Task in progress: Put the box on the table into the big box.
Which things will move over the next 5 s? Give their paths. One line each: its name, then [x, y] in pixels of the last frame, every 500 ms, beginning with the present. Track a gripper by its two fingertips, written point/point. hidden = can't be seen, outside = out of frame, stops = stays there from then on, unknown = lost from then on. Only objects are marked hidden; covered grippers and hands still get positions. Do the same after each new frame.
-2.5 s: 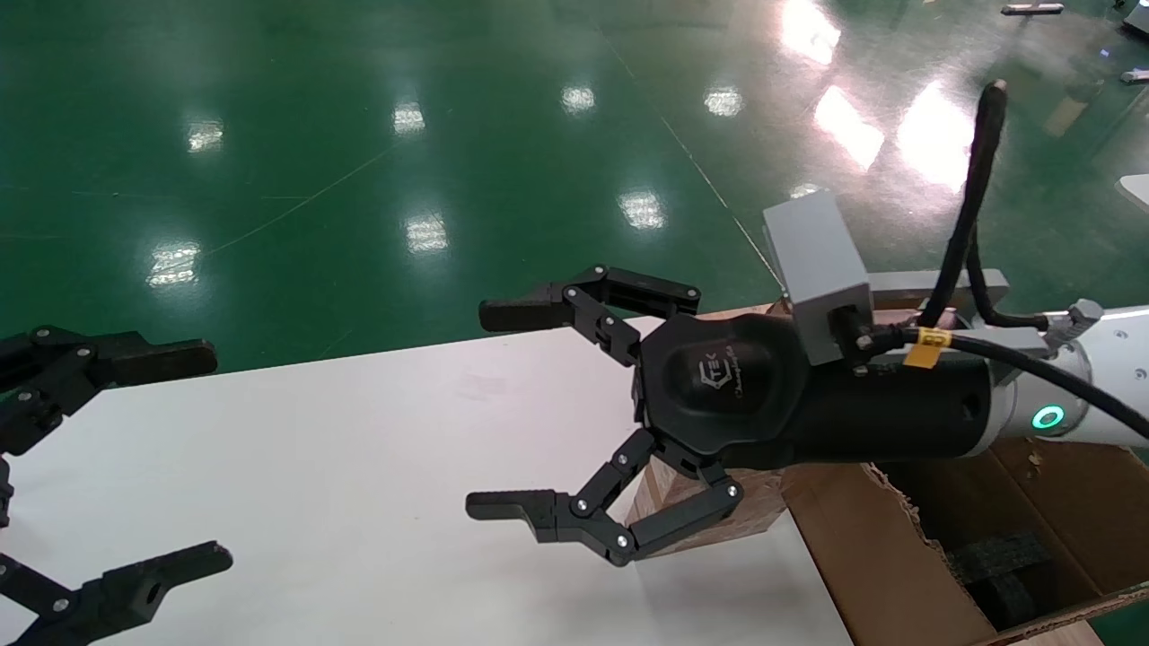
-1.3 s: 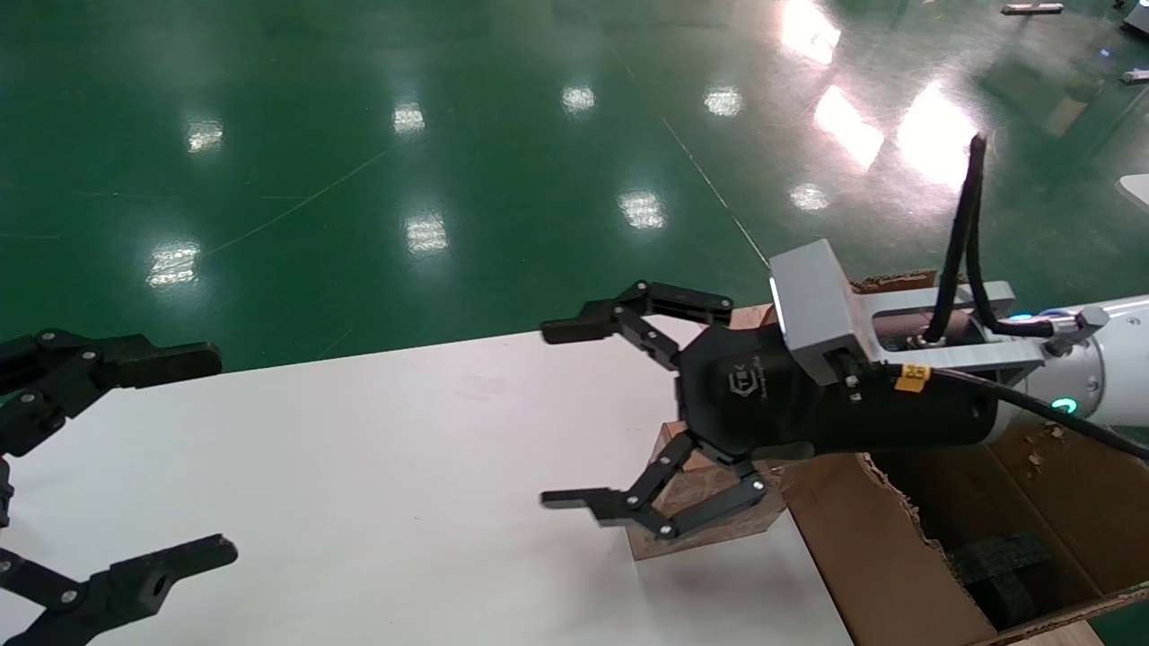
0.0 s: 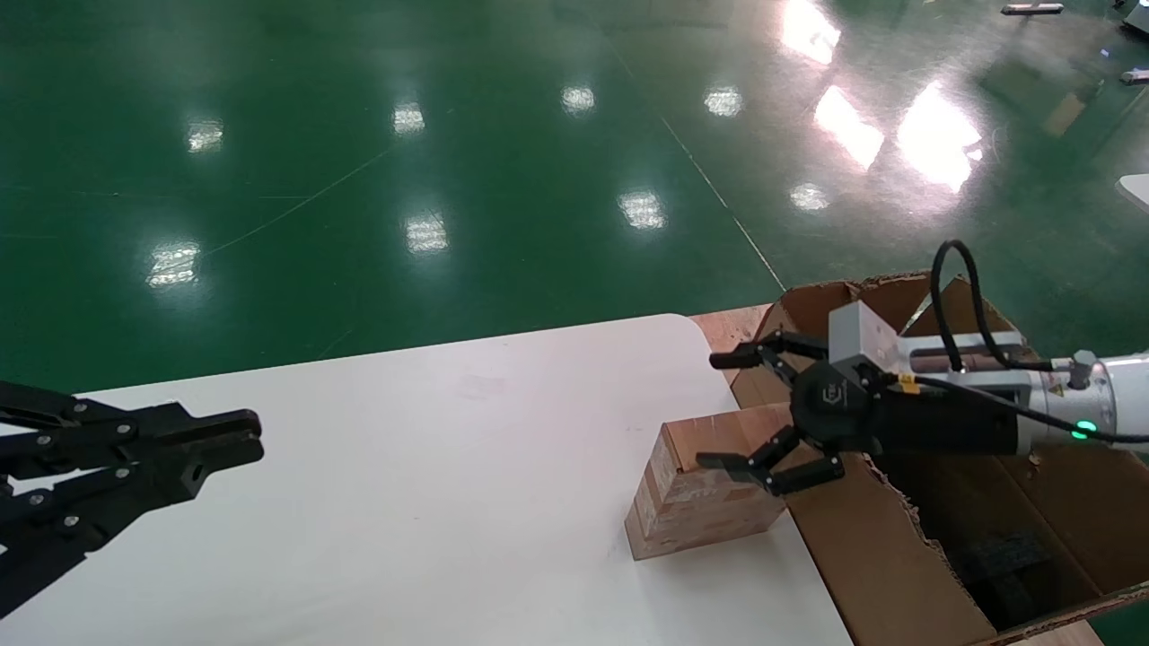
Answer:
small taped cardboard box: [713, 481] [713, 481] [713, 481] [713, 481] [713, 481] [713, 481] [723, 480] [741, 418] [863, 232] [1020, 282] [1024, 346]
robot's left gripper: [145, 459]/[144, 431] [146, 449]/[145, 440] [146, 449]/[145, 441] [146, 449]/[145, 441] [146, 449]/[145, 440] [144, 464]/[142, 426] [131, 505]/[125, 396] [108, 540]/[103, 376] [101, 549]/[97, 372] stops
robot's right gripper: [693, 456]/[701, 377] [702, 475]/[709, 395] [710, 486]/[715, 407] [715, 491]/[719, 413] [718, 487]/[723, 409] [716, 484]/[721, 412] [709, 474]/[713, 422] [707, 383]/[713, 349] [865, 161]/[884, 137] [1001, 207]/[1027, 190] [1006, 273]/[1032, 260]

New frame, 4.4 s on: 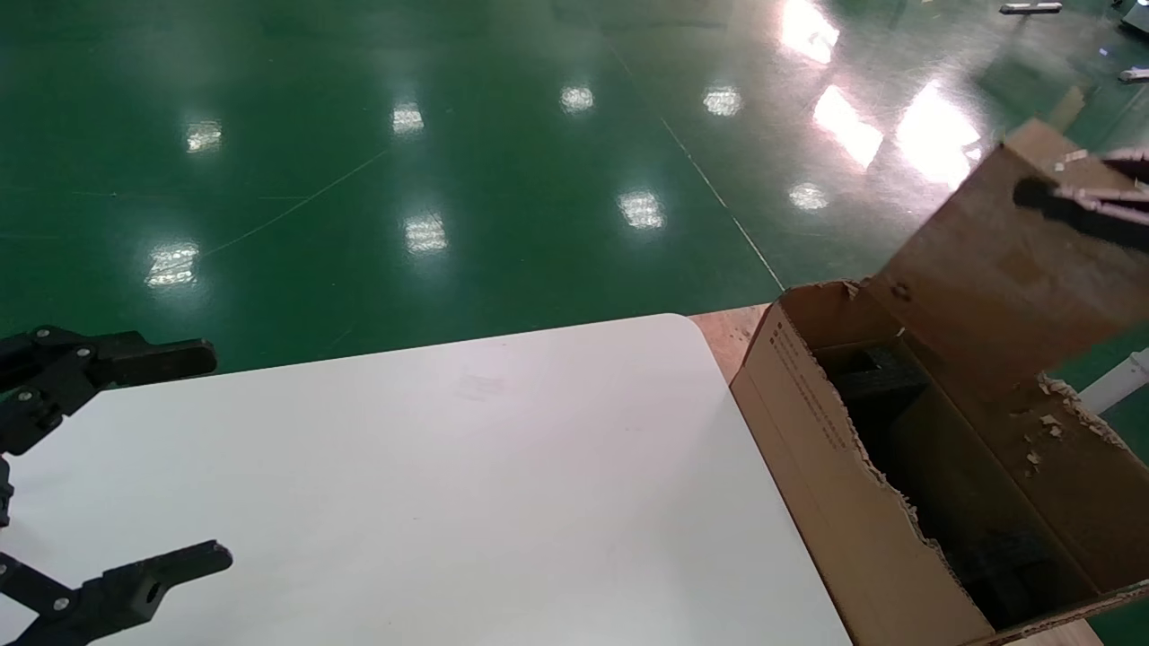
small taped cardboard box: [1020, 269] [1022, 334] [1033, 390] [1042, 427] [1036, 442] [1023, 440] [994, 404] [1010, 423] [1027, 443] [1030, 462] [1007, 435]
large open cardboard box: [937, 467] [937, 467] [937, 467] [938, 467] [943, 472] [949, 477] [938, 467] [941, 470] [948, 474] [972, 485] [948, 463]
robot's right gripper: [990, 189]/[1016, 171] [1004, 260]/[1030, 247] [1025, 317]/[1053, 308] [1038, 346]/[1067, 340] [1020, 380]/[1049, 374] [996, 377]/[1024, 372] [985, 328]/[1012, 322] [1010, 358]/[1037, 353] [1014, 387]/[1041, 382] [1001, 408]/[1028, 403] [981, 352]/[1007, 346]

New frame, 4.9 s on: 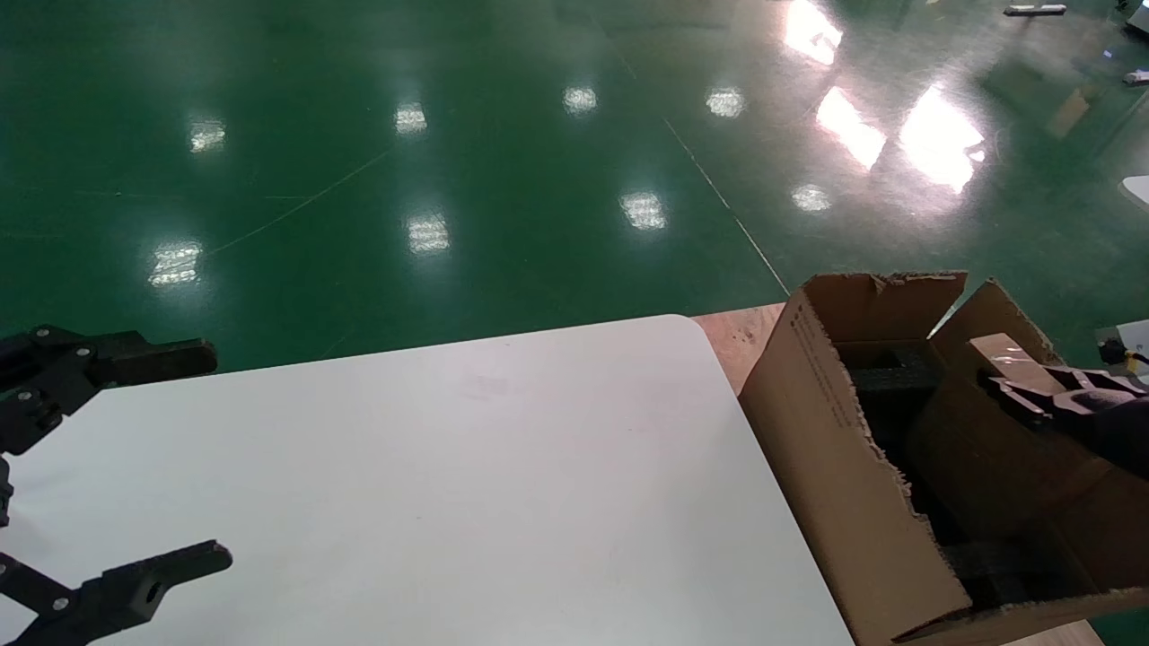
small taped cardboard box: [1005, 445] [1012, 393] [1025, 418] [1032, 425] [999, 463] [964, 499] stops
robot's right gripper: [984, 366]/[1009, 361] [996, 327]/[1023, 322] [1009, 344]/[1036, 339] [1022, 353]/[1050, 347] [1019, 355]/[1059, 347] [991, 341]/[1049, 327] [874, 236]/[933, 205] [746, 159]/[806, 105] [742, 161]/[801, 107] [648, 164]/[701, 96] [548, 219]/[590, 125]

